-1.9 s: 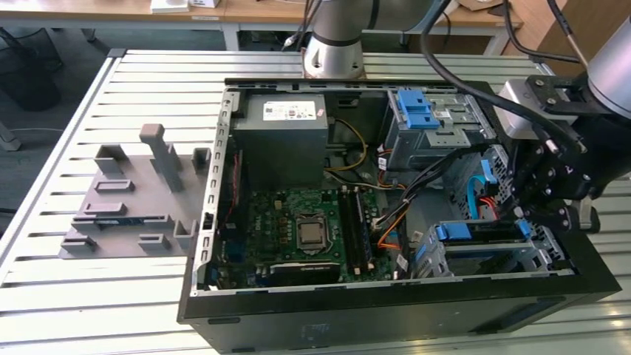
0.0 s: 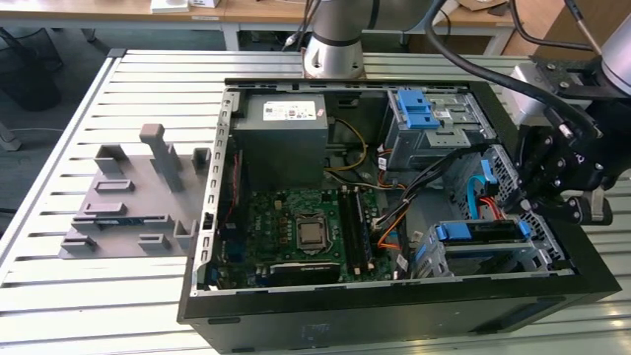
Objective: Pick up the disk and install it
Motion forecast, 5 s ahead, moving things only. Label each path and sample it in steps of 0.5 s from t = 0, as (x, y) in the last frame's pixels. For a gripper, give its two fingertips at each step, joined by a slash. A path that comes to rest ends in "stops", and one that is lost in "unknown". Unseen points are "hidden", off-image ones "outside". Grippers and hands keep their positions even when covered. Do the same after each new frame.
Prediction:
gripper: (514, 209)/(514, 209) (516, 207)/(516, 208) (517, 206)/(517, 206) (518, 205)/(518, 205) (517, 205)/(517, 205) (518, 203)/(518, 204) (521, 200)/(521, 200) (517, 200)/(517, 200) (507, 200)/(507, 201) (501, 200)/(501, 200) (499, 198)/(499, 198)

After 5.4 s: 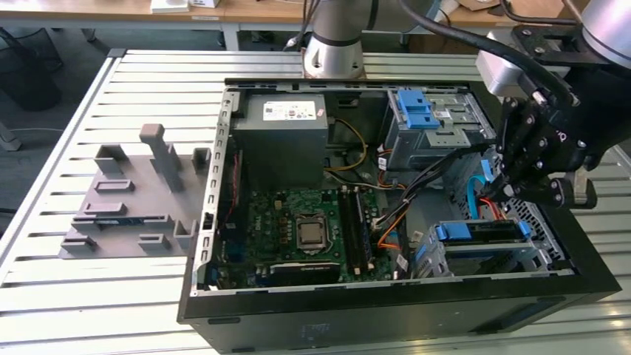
gripper: (497, 196)/(498, 197) (496, 191)/(496, 192) (496, 187)/(496, 188) (494, 183)/(494, 183) (493, 182)/(493, 182) (493, 183)/(493, 184) (490, 182)/(493, 188) (489, 178)/(493, 190) (487, 179)/(492, 190) (486, 180)/(490, 191) (485, 183)/(489, 194)

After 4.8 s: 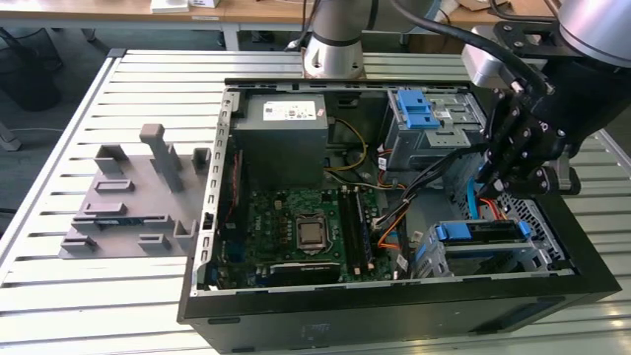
gripper: (485, 182)/(489, 193) (484, 185)/(488, 196) (484, 189)/(486, 194) (483, 188)/(484, 192) (482, 188)/(484, 193) (484, 193)/(485, 197) (484, 196)/(486, 200) stops

